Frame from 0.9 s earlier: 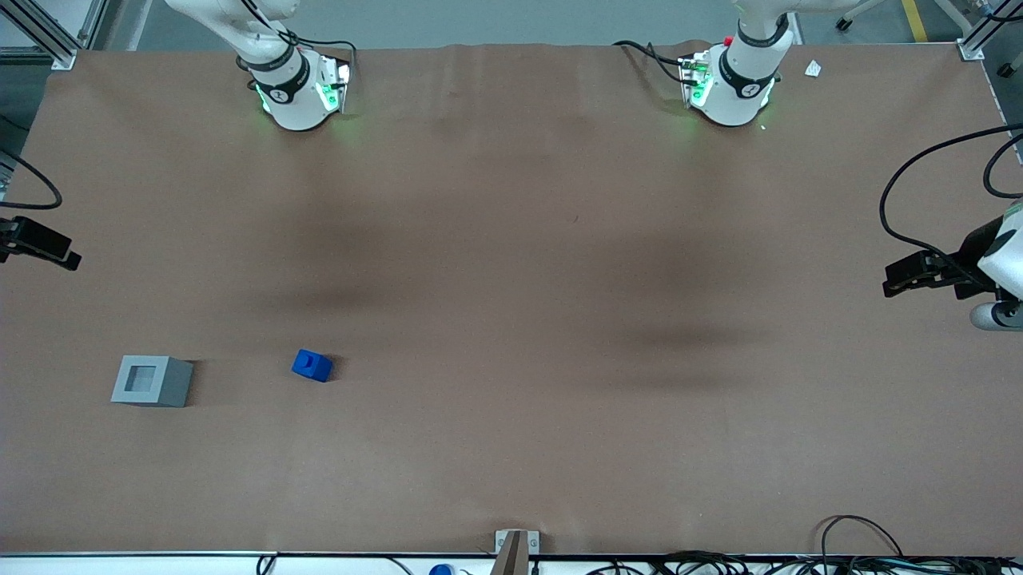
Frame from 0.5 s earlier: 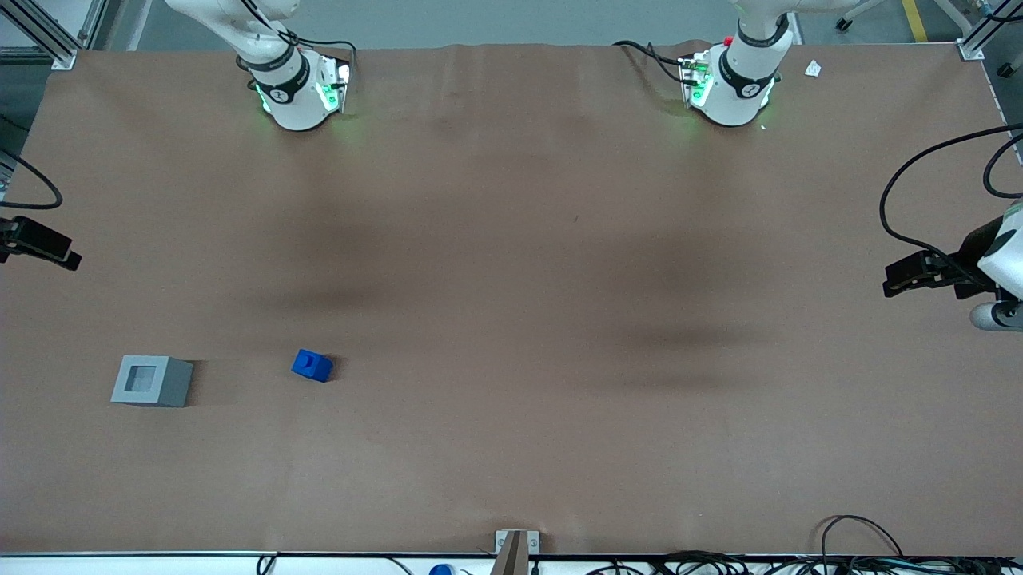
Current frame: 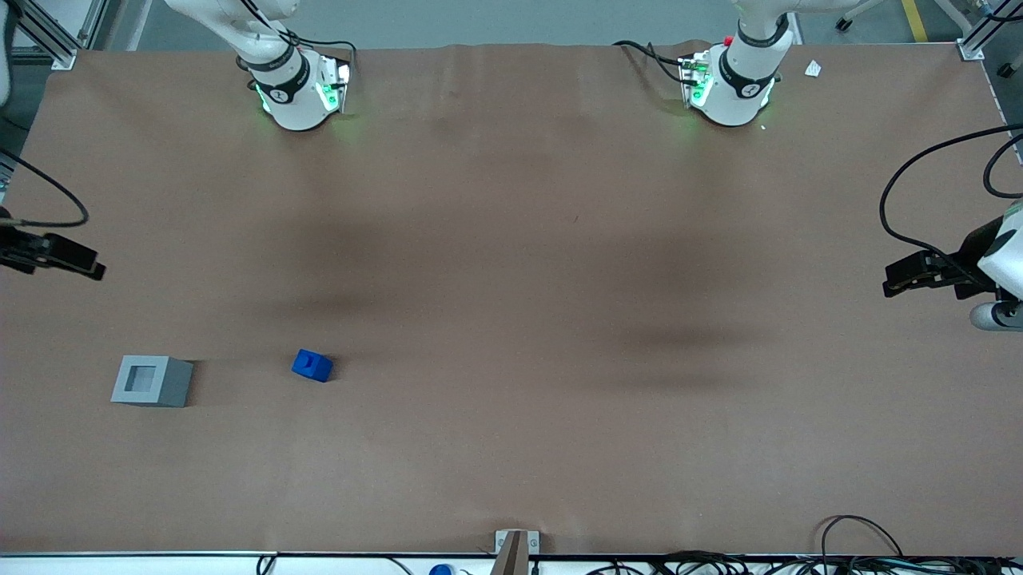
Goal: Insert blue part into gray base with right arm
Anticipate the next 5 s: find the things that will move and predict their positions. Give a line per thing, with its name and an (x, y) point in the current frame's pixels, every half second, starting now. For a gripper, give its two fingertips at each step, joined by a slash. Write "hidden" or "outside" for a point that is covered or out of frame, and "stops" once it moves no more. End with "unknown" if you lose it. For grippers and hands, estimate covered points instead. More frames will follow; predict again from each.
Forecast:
blue block: (312, 366) (312, 366) (312, 366) (312, 366) (312, 366) (312, 366) (310, 366) (305, 366) (288, 365) (208, 362) (153, 360)
gripper: (41, 270)/(103, 275) (153, 315)/(205, 321) (203, 343)/(250, 350) (242, 358)/(287, 367) (266, 364)/(307, 376) (281, 362)/(320, 376) (289, 361)/(327, 374) (297, 365)/(318, 372) (279, 364)/(301, 370) (177, 368)/(202, 370) (125, 363)/(150, 365)

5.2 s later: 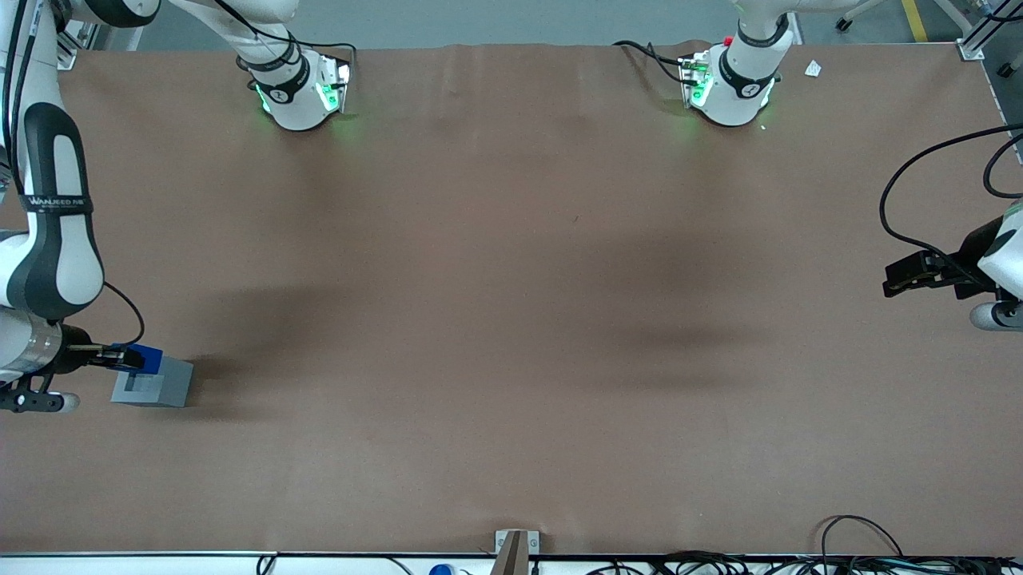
gripper: (117, 362)/(142, 364) (114, 365)/(138, 366) (109, 373)/(134, 374) (107, 375)/(132, 375) (109, 377)/(134, 378) (115, 381)/(139, 381) (115, 382)/(139, 382) (104, 383)/(147, 384) (70, 370)/(117, 372) (28, 296)/(84, 299) (24, 233)/(89, 235)

